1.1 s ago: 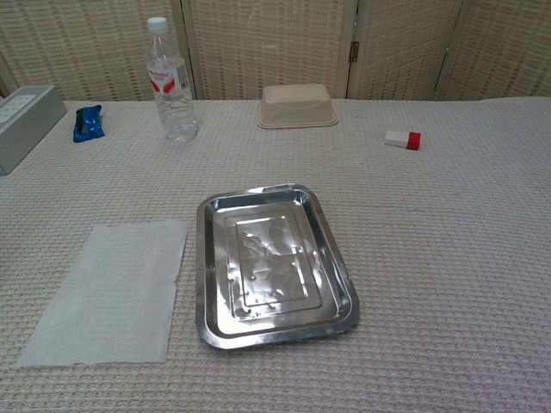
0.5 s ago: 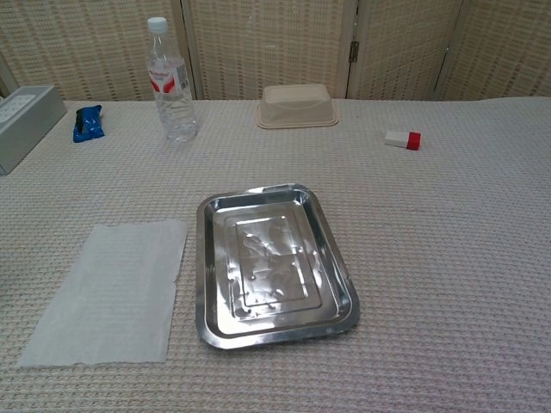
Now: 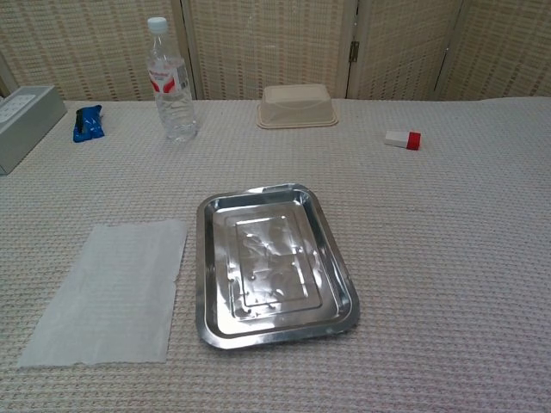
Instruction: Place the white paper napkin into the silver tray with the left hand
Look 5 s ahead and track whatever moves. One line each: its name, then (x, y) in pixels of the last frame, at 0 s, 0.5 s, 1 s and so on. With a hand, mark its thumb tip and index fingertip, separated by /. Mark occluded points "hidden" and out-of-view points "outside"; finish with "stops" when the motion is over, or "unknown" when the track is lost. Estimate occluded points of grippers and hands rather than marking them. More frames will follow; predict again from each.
white paper napkin: (115, 295) (115, 295) (115, 295) (122, 293) (130, 290) (123, 283) (112, 239) (149, 195) (214, 235) (256, 266) (271, 261)
left robot hand: outside (6, 301)/(34, 262) (34, 311)/(59, 274) (47, 315)/(79, 283) (52, 310)/(93, 285) (38, 297)/(90, 276) (41, 254)/(82, 223) (93, 193)/(123, 171) (160, 225)/(185, 210) (213, 262)/(233, 255) (224, 264)/(254, 246)

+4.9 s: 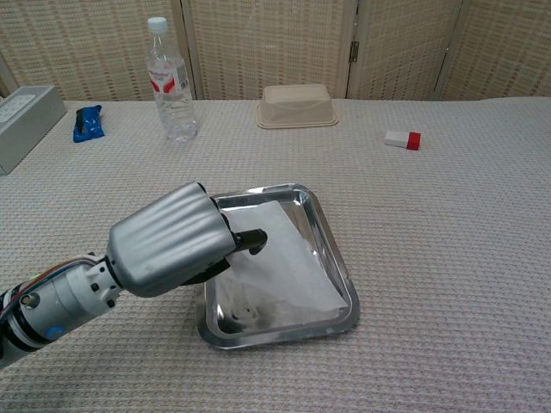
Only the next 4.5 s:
white paper napkin: (274, 262) (261, 261) (265, 266) (265, 264) (266, 266) (265, 266) (264, 267) (266, 264) stops
left robot hand: (228, 262)/(253, 251) (205, 268)/(257, 224) (206, 274)/(268, 227) (200, 251)/(270, 199) (203, 272)/(265, 235) (191, 297)/(235, 280) (189, 302)/(230, 288) (194, 301)/(234, 286) (167, 272)/(210, 245) (42, 207)/(90, 135)

